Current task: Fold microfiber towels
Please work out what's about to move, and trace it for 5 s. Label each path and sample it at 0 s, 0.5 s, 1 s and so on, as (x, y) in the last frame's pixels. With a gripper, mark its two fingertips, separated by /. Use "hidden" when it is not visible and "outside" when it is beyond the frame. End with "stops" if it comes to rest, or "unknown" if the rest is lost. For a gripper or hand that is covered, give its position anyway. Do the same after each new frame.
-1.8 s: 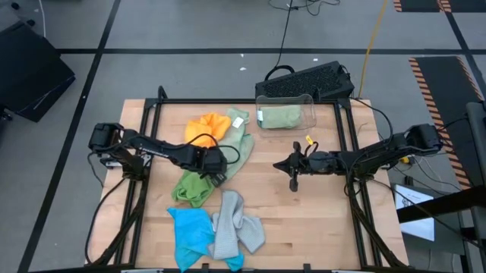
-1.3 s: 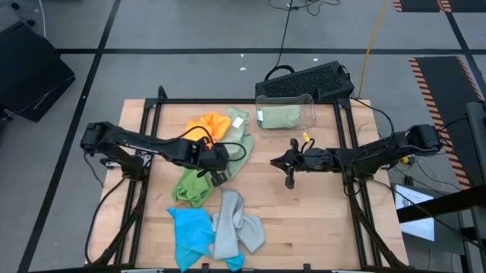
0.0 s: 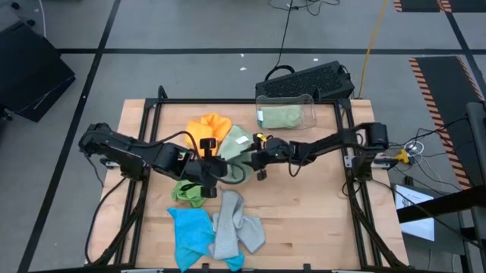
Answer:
pale green microfiber towel: (236, 155) (236, 157) (244, 162) (256, 168) (263, 174) (267, 163) (269, 170) (269, 185) (271, 188) stops
robot's left gripper: (225, 165)/(225, 165) (220, 162)/(220, 162) (219, 157)/(219, 157) (232, 162)/(232, 162) (230, 146)/(230, 147) (242, 130)/(242, 131) (239, 188)/(238, 189) (234, 200)/(234, 200) (228, 198)/(228, 198) stops
robot's right gripper: (241, 161)/(240, 152) (243, 147)/(243, 146) (262, 144)/(262, 144) (288, 154)/(288, 154) (293, 152)/(293, 152) (301, 130)/(301, 130) (298, 184)/(298, 184) (297, 205)/(296, 203) (308, 216)/(307, 209) (306, 222)/(304, 216) (299, 215)/(298, 206)

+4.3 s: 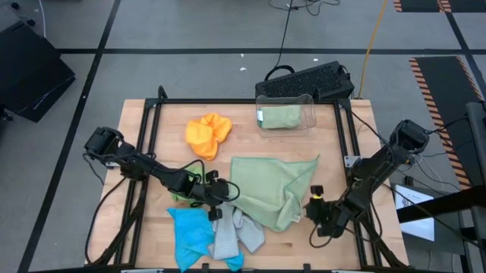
robot's left gripper: (229, 198)/(229, 199) (229, 198)/(229, 198) (229, 198)/(229, 198) (232, 203)/(232, 203) (233, 194)/(233, 194) (234, 192)/(234, 193) (233, 190)/(234, 190) (239, 202)/(239, 202) (248, 200)/(248, 201) (243, 196)/(243, 197) (244, 173)/(244, 174)
robot's right gripper: (304, 217)/(303, 210) (302, 218)/(300, 210) (299, 206)/(299, 203) (306, 221)/(306, 221) (308, 224)/(307, 222) (308, 227)/(306, 218) (301, 215)/(300, 212) (304, 229)/(304, 229) (311, 218)/(311, 218) (319, 213)/(319, 213) (320, 187)/(320, 187)

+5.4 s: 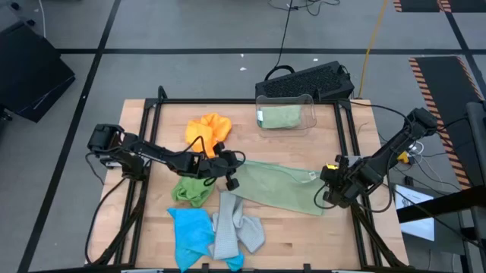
robot's left gripper: (243, 162)/(243, 163) (244, 165)/(244, 166) (244, 161)/(244, 162) (243, 159)/(243, 159) (242, 150)/(246, 157) (246, 169)/(248, 174) (245, 174)/(246, 177) (233, 172)/(233, 172) (229, 164)/(229, 164) (241, 169)/(241, 169) (235, 166)/(235, 166)
robot's right gripper: (321, 177)/(321, 177) (321, 172)/(321, 171) (319, 171)/(321, 167) (314, 172)/(316, 167) (303, 168)/(306, 163) (296, 173)/(297, 169) (294, 177)/(295, 175) (299, 176)/(299, 176) (313, 181)/(313, 181) stops

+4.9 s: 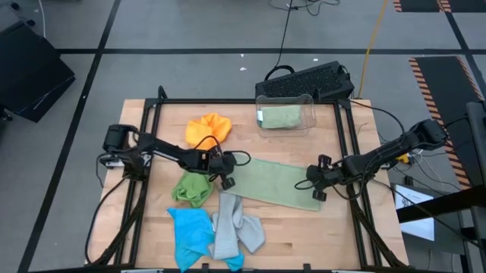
robot's left gripper: (232, 167)/(233, 167) (238, 179)/(238, 181) (228, 179)/(227, 190) (227, 185)/(226, 193) (229, 184)/(227, 192) (230, 189)/(230, 190) (232, 194)/(232, 194) (235, 194)/(235, 195) (239, 190)/(238, 195) (228, 173)/(224, 184) (233, 172)/(228, 181)
robot's right gripper: (311, 179)/(311, 179) (300, 180)/(300, 178) (280, 178)/(280, 175) (272, 179)/(272, 176) (261, 182)/(261, 180) (246, 190)/(246, 187) (235, 198)/(238, 187) (235, 199)/(236, 191) (239, 195)/(239, 195) (241, 200)/(241, 200) (241, 200)/(241, 200)

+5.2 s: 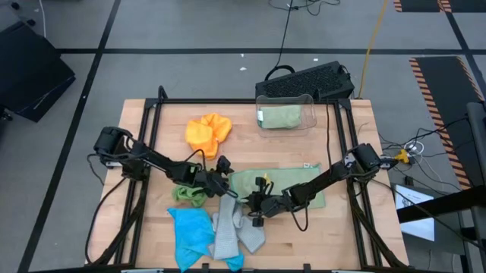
pale green microfiber towel: (278, 189) (278, 189) (278, 189) (278, 189) (275, 180) (271, 165) (267, 150) (271, 181) (273, 196) stops
robot's left gripper: (234, 172)/(229, 180) (234, 173)/(232, 176) (234, 172)/(232, 176) (234, 176)/(231, 180) (235, 177)/(235, 177) (245, 157)/(245, 157) (250, 139)/(250, 139) (257, 181)/(257, 181) (259, 209)/(259, 210) (262, 203)/(262, 203) (256, 181)/(256, 182)
robot's right gripper: (241, 200)/(241, 200) (241, 200)/(241, 200) (241, 200)/(241, 200) (241, 200)/(241, 200) (243, 196)/(243, 195) (258, 161)/(258, 160) (271, 138)/(271, 138) (282, 182)/(282, 182) (283, 207)/(283, 207) (282, 199)/(282, 198) (280, 182)/(280, 181)

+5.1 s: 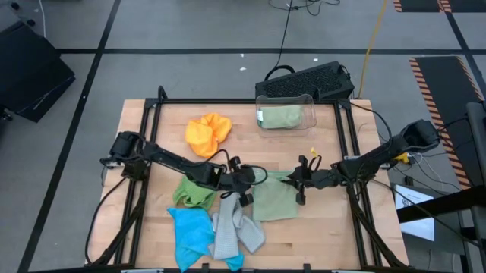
pale green microfiber towel: (275, 196) (274, 194) (274, 193) (273, 192) (272, 191) (271, 191) (271, 190) (271, 190) (271, 188) (268, 189) (267, 189)
robot's left gripper: (255, 180)/(255, 181) (255, 175)/(255, 176) (253, 169)/(256, 175) (265, 178)/(266, 182) (257, 176)/(258, 180) (259, 190)/(260, 194) (257, 211)/(256, 222) (259, 205)/(258, 215) (256, 205)/(256, 207) (254, 208)/(254, 208) (249, 191)/(249, 193)
robot's right gripper: (281, 180)/(281, 180) (281, 174)/(282, 169) (282, 170)/(286, 160) (279, 174)/(279, 171) (278, 173)/(278, 173) (278, 186)/(278, 184) (290, 218)/(289, 208) (289, 214)/(288, 205) (289, 210)/(289, 209) (288, 209)/(288, 209) (280, 191)/(280, 190)

